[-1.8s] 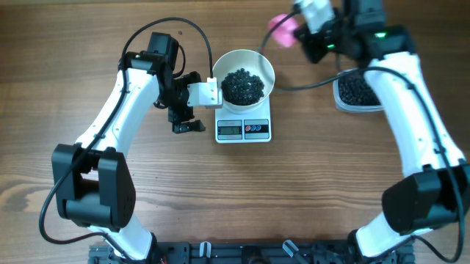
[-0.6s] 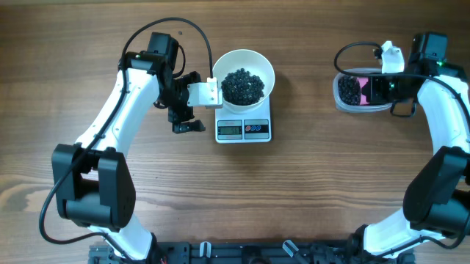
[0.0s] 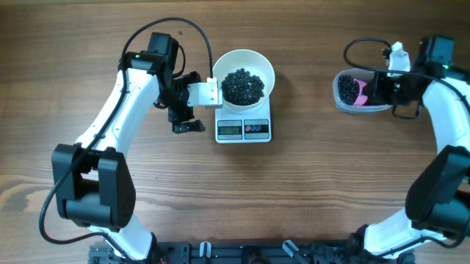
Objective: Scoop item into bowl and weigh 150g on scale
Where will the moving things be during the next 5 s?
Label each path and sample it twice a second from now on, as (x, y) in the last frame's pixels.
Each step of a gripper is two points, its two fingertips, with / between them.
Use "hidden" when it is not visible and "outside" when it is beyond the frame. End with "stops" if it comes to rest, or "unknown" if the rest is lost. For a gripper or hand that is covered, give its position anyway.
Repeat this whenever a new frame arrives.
pink scoop with blue handle: (366, 92) (369, 91) (379, 87) (376, 77) (341, 64) (267, 54) (258, 62) (267, 45) (263, 40) (273, 39) (352, 64)
robot's right gripper: (364, 90)/(364, 90) (372, 91)/(373, 91) (392, 86)/(392, 87) (391, 82)/(391, 82) (349, 62)/(350, 62) (280, 54)/(281, 54) (270, 61)/(270, 61) (281, 46)/(281, 45) (269, 46)/(269, 45) (275, 49)/(276, 48) (386, 64)/(387, 64)

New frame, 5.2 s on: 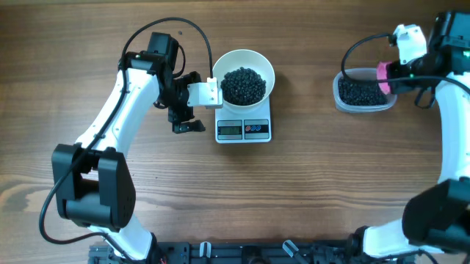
pink scoop with blue handle: (389, 78) (397, 78) (389, 77) (377, 82) (364, 87) (367, 77) (372, 67) (291, 65) (266, 56) (267, 38) (278, 44)
robot's right gripper: (393, 76)/(393, 76) (397, 76)/(398, 76) (391, 74)/(392, 74) (376, 81)/(376, 81) (358, 84)/(359, 84) (376, 82)/(377, 82) (387, 72)/(387, 72) (304, 55)/(304, 55) (277, 55)/(277, 55) (274, 43)/(274, 43) (270, 45)/(271, 44)

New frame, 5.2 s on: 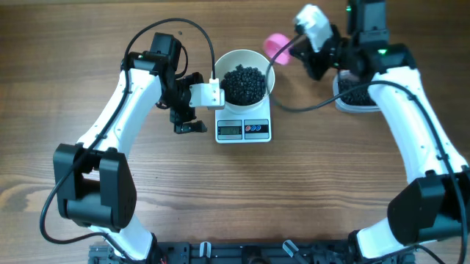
pink scoop with blue handle: (283, 49) (374, 89) (373, 93) (367, 91) (367, 85) (374, 78) (340, 67) (278, 53) (265, 38) (289, 44) (362, 82)
robot's right gripper: (294, 51)/(295, 51) (377, 84)/(378, 83) (380, 96)/(380, 96) (365, 87)/(366, 87) (362, 88)/(362, 88) (392, 85)/(393, 86) (373, 67)/(374, 68) (267, 62)/(268, 61) (274, 33)/(274, 32) (289, 48)/(290, 47) (366, 83)/(366, 83)

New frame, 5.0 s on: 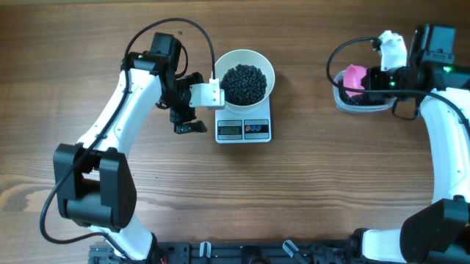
pink scoop with blue handle: (361, 81) (370, 88) (371, 79) (372, 70) (306, 50) (251, 45) (267, 33) (275, 54) (253, 69) (255, 61) (251, 72)
robot's right gripper: (364, 82)/(364, 82) (370, 89)/(371, 89) (370, 89)/(371, 89) (383, 75)/(383, 75) (309, 47)/(310, 47) (257, 47)/(257, 46) (269, 36)/(270, 36) (309, 53)/(309, 52) (260, 72)/(260, 71) (265, 63)/(265, 62) (260, 76)/(260, 76)

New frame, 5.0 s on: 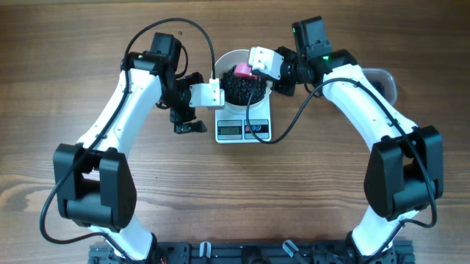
pink scoop with blue handle: (251, 72) (249, 83) (249, 76) (249, 64) (250, 53) (253, 53) (256, 53) (254, 54) stops
robot's right gripper: (260, 75)/(260, 74) (255, 85)/(255, 84) (254, 81)/(255, 81) (261, 67)/(261, 66) (262, 54)/(262, 54) (268, 55)/(269, 54) (268, 55)/(268, 55) (265, 57)/(266, 56) stops

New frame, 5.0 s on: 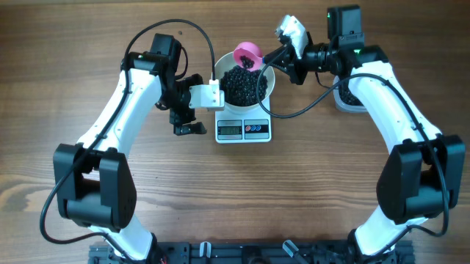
pink scoop with blue handle: (254, 56) (254, 56) (255, 55) (329, 49) (367, 82) (374, 91) (377, 93) (380, 95) stops
robot's right gripper: (266, 59)/(266, 59) (266, 59)/(266, 59) (267, 57)/(267, 56) (339, 48)/(339, 48) (385, 89)/(385, 89) (381, 91)/(381, 91) (378, 85)/(390, 91) (393, 90)/(412, 99) (402, 43)/(428, 46) (328, 67)/(355, 67) (329, 67)/(357, 67)

